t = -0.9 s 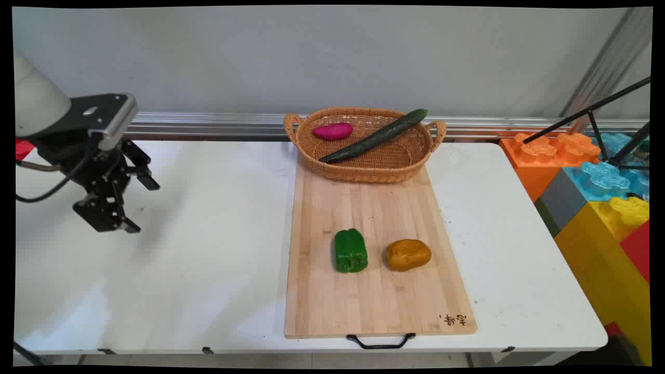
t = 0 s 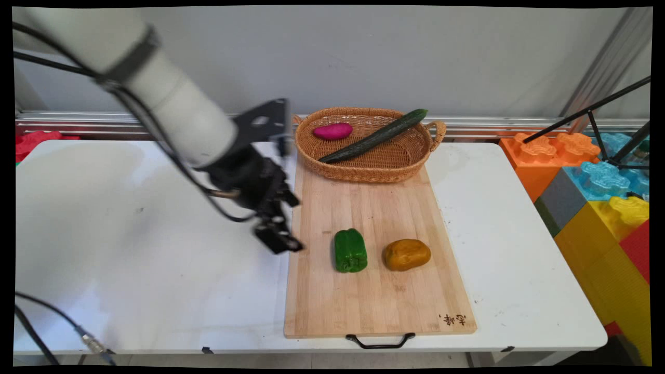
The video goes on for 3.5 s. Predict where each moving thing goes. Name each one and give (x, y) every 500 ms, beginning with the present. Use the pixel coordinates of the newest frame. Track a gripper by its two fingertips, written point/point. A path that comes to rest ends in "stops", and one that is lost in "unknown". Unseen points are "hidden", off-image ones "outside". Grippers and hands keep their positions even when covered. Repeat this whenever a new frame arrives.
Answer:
yellow-brown potato: (407, 255) (407, 255) (407, 255) (408, 254) (416, 247) (421, 178) (419, 137) (403, 139)
black robot gripper: (301, 248)/(298, 204) (368, 258)/(358, 213) (401, 272)/(389, 229) (415, 274)/(404, 238) (424, 260)/(416, 233) (432, 192)/(423, 165) (431, 150)/(421, 126) (414, 150)/(405, 128)

